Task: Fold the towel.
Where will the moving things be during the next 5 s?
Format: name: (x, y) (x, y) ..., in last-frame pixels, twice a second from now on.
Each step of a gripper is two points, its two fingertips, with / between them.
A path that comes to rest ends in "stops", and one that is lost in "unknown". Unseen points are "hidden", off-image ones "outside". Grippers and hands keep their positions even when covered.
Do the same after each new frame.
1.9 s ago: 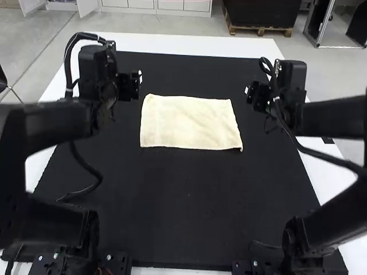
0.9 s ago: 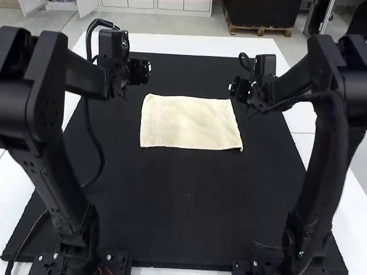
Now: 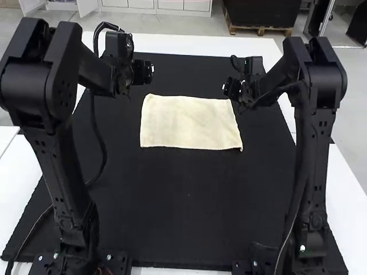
robot's left gripper: (131, 69)/(152, 65) (132, 67)/(153, 63) (133, 70)/(153, 66) (133, 70)/(153, 66) (135, 72)/(156, 69) (136, 73)/(156, 69) (137, 73)/(157, 69) (134, 80)/(154, 76) (135, 85)/(155, 81) (138, 90)/(157, 86) (139, 95)/(157, 92)
robot's right gripper: (224, 86)/(241, 90) (222, 91)/(238, 96) (222, 95)/(237, 100) (222, 95)/(237, 100) (223, 97)/(236, 101) (226, 100)/(232, 102) (228, 102)/(228, 102) (228, 102)/(228, 102) (227, 102)/(227, 102) (227, 94)/(227, 94) (227, 99)/(227, 99)

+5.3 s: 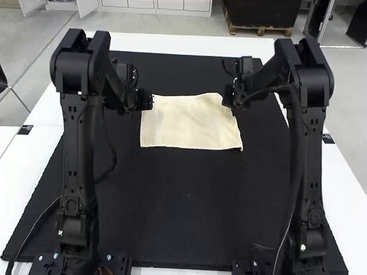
robot's left gripper: (135, 102)/(153, 98) (137, 102)/(154, 98) (138, 104)/(155, 100) (144, 105)/(154, 103) (152, 106)/(152, 106) (151, 99)/(151, 99) (153, 100)/(153, 100) (152, 99)/(152, 99) (150, 101)/(150, 101) (147, 101)/(147, 101) (141, 108)/(141, 108)
robot's right gripper: (227, 97)/(227, 97) (227, 97)/(227, 97) (226, 97)/(226, 97) (226, 99)/(226, 99) (226, 98)/(226, 98) (230, 93)/(230, 93) (235, 95)/(235, 95) (241, 93)/(241, 93) (242, 98)/(242, 98) (244, 106)/(244, 106) (246, 112)/(246, 112)

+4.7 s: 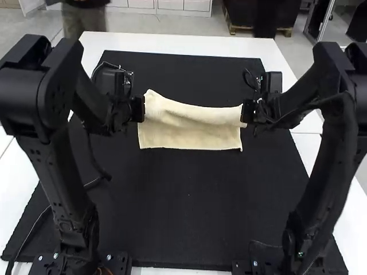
cream towel: (190, 124) (187, 127) (186, 131) (185, 136) stops
robot's left gripper: (144, 103)/(144, 103) (138, 108)/(138, 108) (134, 119)/(134, 119) (131, 120)/(131, 120) (139, 132)/(139, 132) (137, 127)/(137, 127) (137, 127)/(137, 127) (139, 128)/(139, 128) (139, 127)/(139, 127) stops
robot's right gripper: (245, 106)/(245, 106) (246, 115)/(246, 115) (244, 122)/(245, 122) (239, 123)/(239, 123) (238, 128)/(238, 128) (238, 129)/(238, 129) (238, 128)/(238, 128) (237, 131)/(237, 131) (237, 132)/(237, 132) stops

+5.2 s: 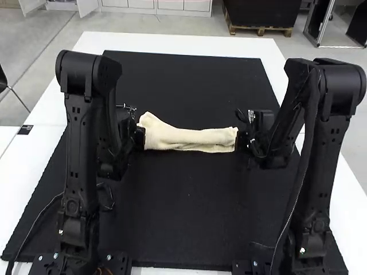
cream towel: (184, 137) (185, 139) (185, 139) (185, 139) (185, 139) (185, 139) (185, 139) (185, 139) (184, 139) (198, 137) (213, 134)
robot's left gripper: (140, 126)/(140, 126) (131, 118)/(148, 121) (124, 101)/(143, 102) (113, 66)/(135, 66) (90, 47)/(117, 46) (70, 62)/(101, 60) (79, 74)/(108, 73) (85, 84)/(112, 84) (86, 86)/(113, 85) (84, 84)/(114, 83) (84, 84)/(114, 83)
robot's right gripper: (240, 133)/(240, 133) (233, 133)/(249, 132) (233, 126)/(251, 125) (233, 115)/(252, 116) (241, 110)/(257, 119) (237, 124)/(251, 136) (230, 125)/(244, 136) (222, 123)/(235, 133) (227, 133)/(230, 135) (244, 135)/(244, 135) (265, 122)/(265, 122)

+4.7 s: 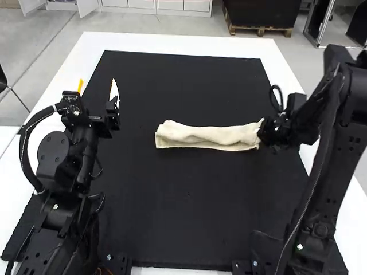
cream towel: (208, 136) (217, 133) (212, 135) (202, 133) (196, 132) (192, 132) (189, 133) stops
robot's left gripper: (84, 84)/(114, 83) (84, 84)/(114, 83) (86, 88)/(116, 87) (86, 88)/(116, 87) (86, 88)/(116, 87) (86, 88)/(116, 88) (87, 89)/(117, 88) (89, 89)/(118, 89) (89, 89)/(118, 89) (89, 89)/(118, 89) (90, 92)/(119, 92)
robot's right gripper: (256, 131)/(256, 131) (265, 122)/(265, 122) (248, 121)/(249, 121) (219, 114)/(219, 114) (201, 109)/(201, 109) (188, 112)/(188, 112) (176, 119)/(176, 119) (165, 116)/(182, 118) (167, 99)/(183, 102) (190, 101)/(190, 101) (184, 112)/(184, 112)

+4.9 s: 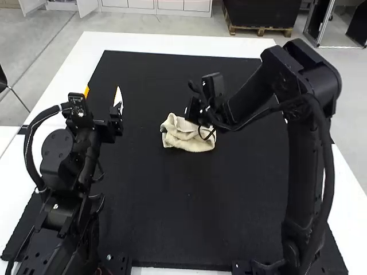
robot's left gripper: (90, 91)/(118, 91) (92, 96)/(120, 96) (97, 106)/(124, 107) stops
robot's right gripper: (186, 107)/(186, 107) (184, 115)/(184, 115) (178, 124)/(178, 124) (170, 124)/(170, 124) (167, 134)/(167, 134) (162, 135)/(162, 135) (161, 136)/(161, 136) (161, 130)/(161, 130) (160, 119)/(160, 119) (173, 96)/(173, 96) (225, 46)/(225, 46)

